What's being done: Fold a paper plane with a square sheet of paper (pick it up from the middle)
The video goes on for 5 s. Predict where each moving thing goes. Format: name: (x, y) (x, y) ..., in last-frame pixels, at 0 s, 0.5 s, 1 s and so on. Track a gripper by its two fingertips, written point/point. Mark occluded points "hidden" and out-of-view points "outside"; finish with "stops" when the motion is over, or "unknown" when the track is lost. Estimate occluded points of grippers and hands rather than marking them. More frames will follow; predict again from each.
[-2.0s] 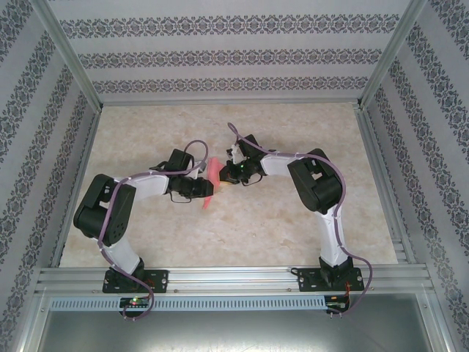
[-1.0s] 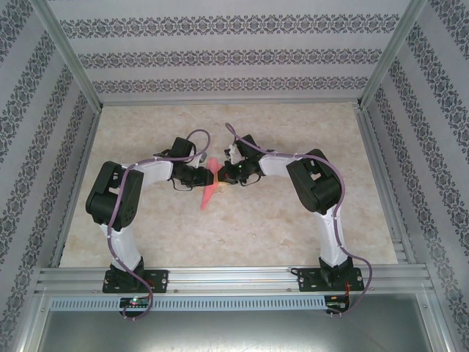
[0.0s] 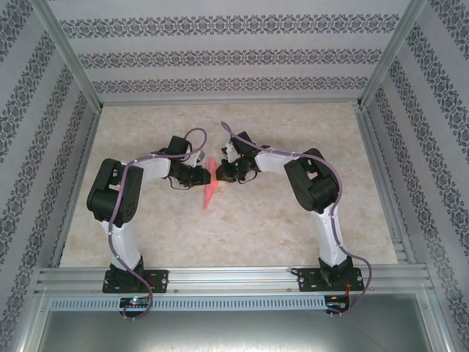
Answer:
robot's left gripper: (205, 183)/(210, 183) (205, 184)/(210, 183) (205, 184)/(209, 184) (206, 184)/(210, 184) (206, 184)/(210, 184) (206, 184)/(211, 183) (207, 181)/(211, 181) (210, 176)/(212, 175) (211, 177)/(212, 176) (210, 174)/(212, 174) (212, 169)/(214, 168)

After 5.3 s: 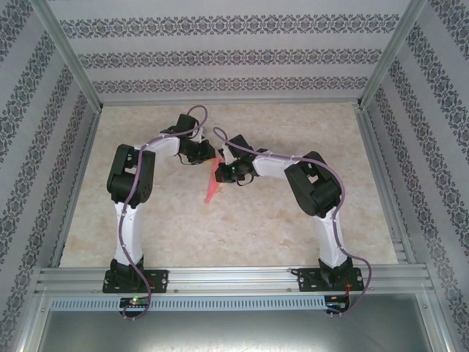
robot's left gripper: (212, 159)/(215, 158) (208, 155)/(211, 154) (212, 172)/(216, 170) (220, 171)/(223, 169) (219, 166)/(222, 165) (216, 166)/(219, 166) stops
robot's right gripper: (218, 180)/(218, 180) (219, 183)/(220, 183) (221, 186)/(221, 185) (222, 187)/(222, 187) (222, 188)/(222, 188) (222, 188)/(222, 188) (222, 188)/(222, 188) (225, 190)/(226, 190) (215, 191)/(215, 191) (218, 197)/(218, 197) (218, 202)/(218, 202)

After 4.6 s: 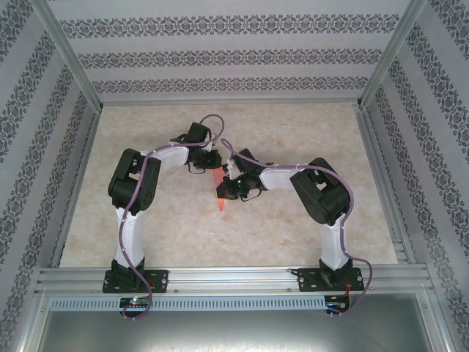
robot's left gripper: (215, 165)/(219, 165) (215, 165)/(218, 165) (215, 165)/(218, 165) (215, 165)/(219, 165) (217, 165)/(221, 165) (213, 153)/(221, 152) (216, 182)/(226, 183) (216, 190)/(221, 190) (211, 192)/(211, 192) stops
robot's right gripper: (217, 197)/(217, 197) (218, 205)/(218, 205) (219, 208)/(219, 208) (218, 208)/(218, 208) (223, 187)/(227, 189) (234, 178)/(242, 181) (240, 171)/(250, 175) (244, 175)/(253, 178) (232, 180)/(240, 184) (219, 193)/(228, 197) (216, 191)/(223, 195)

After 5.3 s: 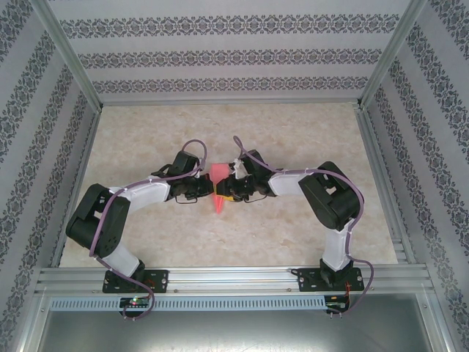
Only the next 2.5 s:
pink folded paper plane: (219, 183) (224, 185) (228, 187) stops
robot's left gripper: (212, 189)/(213, 189) (208, 190)/(211, 189) (211, 191)/(216, 189) (206, 191)/(214, 188) (176, 167)/(196, 169) (137, 173)/(163, 173)
robot's right gripper: (215, 194)/(220, 197) (222, 196)/(222, 197) (238, 198)/(238, 198) (235, 199)/(241, 198) (245, 181)/(258, 178) (291, 160)/(315, 158)

